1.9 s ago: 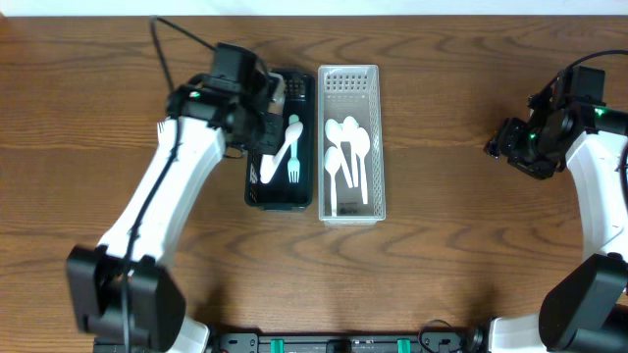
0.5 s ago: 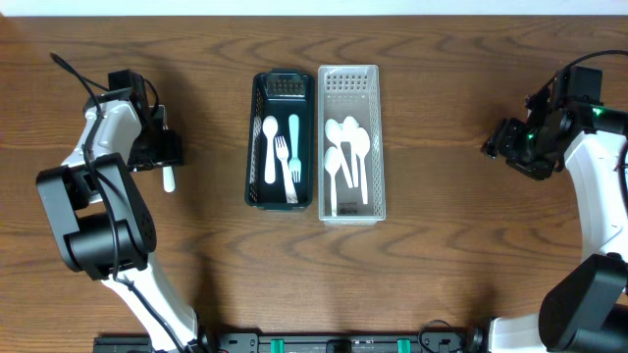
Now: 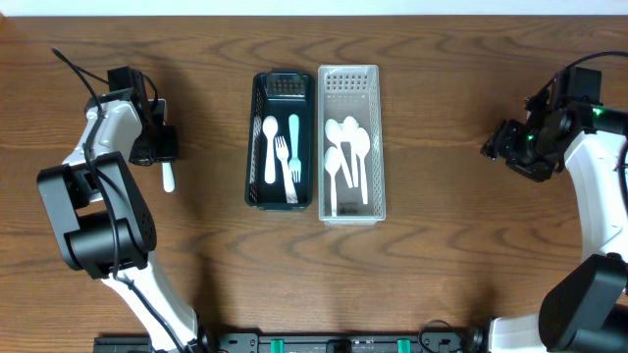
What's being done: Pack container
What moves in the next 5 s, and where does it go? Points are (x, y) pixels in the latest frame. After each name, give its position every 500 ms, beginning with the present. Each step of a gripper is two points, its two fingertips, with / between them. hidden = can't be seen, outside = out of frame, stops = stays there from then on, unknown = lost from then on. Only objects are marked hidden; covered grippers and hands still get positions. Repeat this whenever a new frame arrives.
white plastic fork: (166, 157) (166, 157) (164, 158) (200, 155) (245, 152) (272, 153) (274, 161) (276, 170) stops
robot's left gripper: (157, 156)/(169, 155) (156, 154)/(169, 153) (159, 156)/(169, 155) (164, 166)/(167, 166) (231, 128)/(233, 129) (264, 132)/(292, 139) (222, 113)/(259, 123) (129, 191)/(196, 203) (114, 214)/(186, 225) stops
robot's right gripper: (483, 150)/(510, 165) (483, 151)/(510, 165) (483, 152)/(510, 166) (483, 152)/(509, 166) (483, 151)/(509, 165) (474, 144)/(496, 155) (474, 107)/(503, 100) (481, 159)/(542, 136) (474, 176)/(536, 153) (474, 174)/(535, 155) (495, 169)/(563, 159)

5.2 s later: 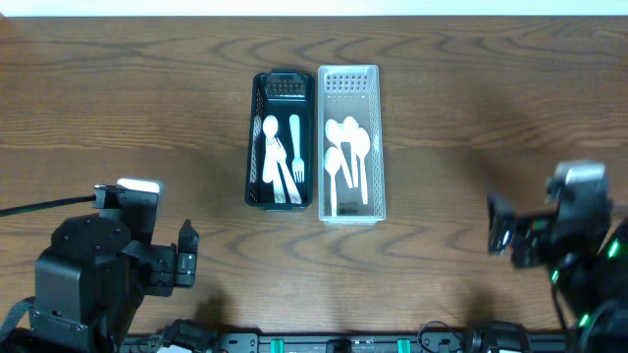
robot's left gripper: (113, 214)/(186, 224) (113, 214)/(186, 225) (113, 214)/(186, 225) (113, 214)/(186, 225) (113, 214)/(186, 225) (78, 212)/(157, 207) (101, 225)/(170, 216) (123, 230)/(185, 221) (138, 225)/(195, 216) (145, 221)/(200, 213) (152, 221)/(205, 214)
robot's right gripper: (487, 200)/(553, 193) (454, 229)/(506, 225) (446, 236)/(494, 232) stops

